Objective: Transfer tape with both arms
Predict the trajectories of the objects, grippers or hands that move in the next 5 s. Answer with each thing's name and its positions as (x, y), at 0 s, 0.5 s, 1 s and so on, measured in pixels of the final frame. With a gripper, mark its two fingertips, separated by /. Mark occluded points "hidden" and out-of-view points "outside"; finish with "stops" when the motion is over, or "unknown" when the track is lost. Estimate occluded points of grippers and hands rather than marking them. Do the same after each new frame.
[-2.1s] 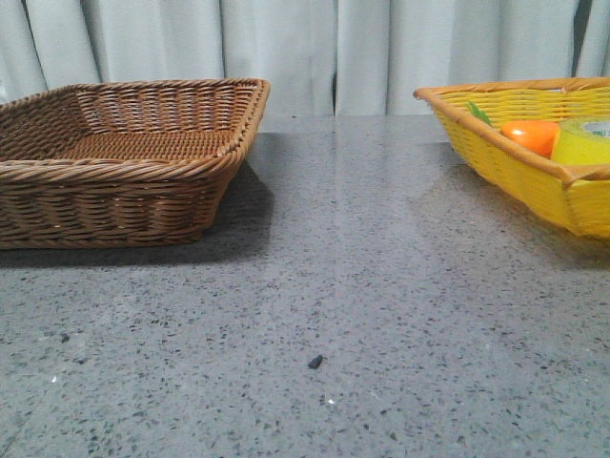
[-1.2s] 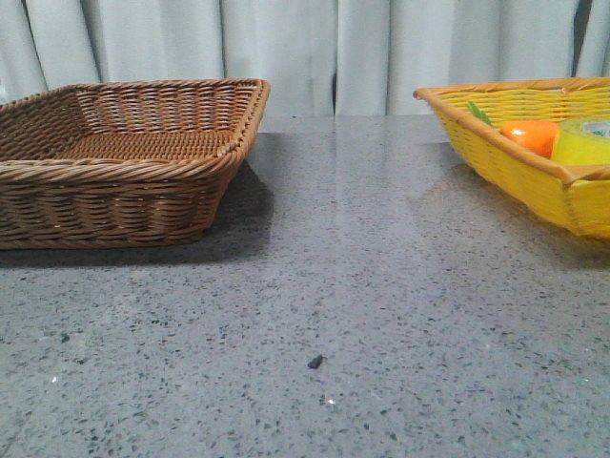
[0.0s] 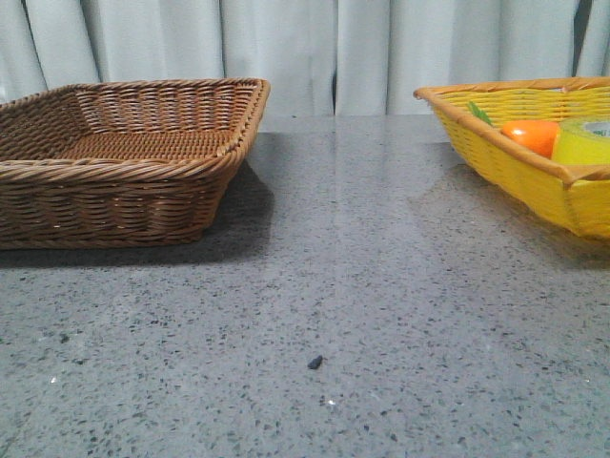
yellow tape roll: (604, 157) (604, 157) (604, 157) (604, 157) (604, 157) (605, 157) (600, 127) (528, 29) (416, 77) (401, 124) (386, 171)
robot's right gripper: outside outside outside outside (587, 150)/outside (579, 208)/outside (590, 187)/(608, 185) (475, 51)/(493, 51) (352, 162)/(370, 160) (331, 189)/(374, 180) (401, 18)/(409, 17)

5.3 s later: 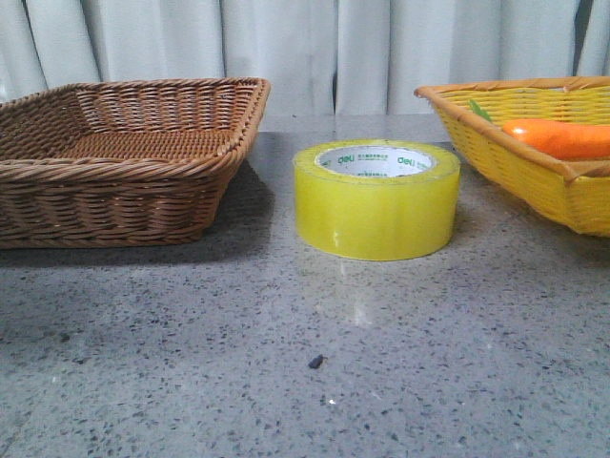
yellow tape roll: (376, 199) (376, 199) (376, 199) (375, 199) (373, 199) (372, 199) (375, 97) (229, 15) (112, 73) (126, 123) (128, 155)
robot's left gripper: outside outside (404, 105)/(477, 113) (424, 201)/(494, 222) (435, 214)/(479, 228) (447, 215)/(468, 221) (457, 150)/(476, 155) outside (200, 102)/(213, 105) (208, 134)/(226, 138) (173, 69)/(209, 73)

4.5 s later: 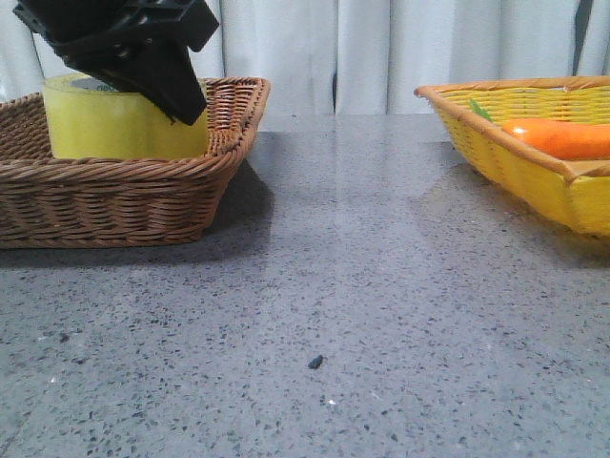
yellow tape roll: (126, 123) (128, 155) stops
robot's left gripper: (208, 134)/(226, 138) (173, 69)/(209, 73) outside outside stops

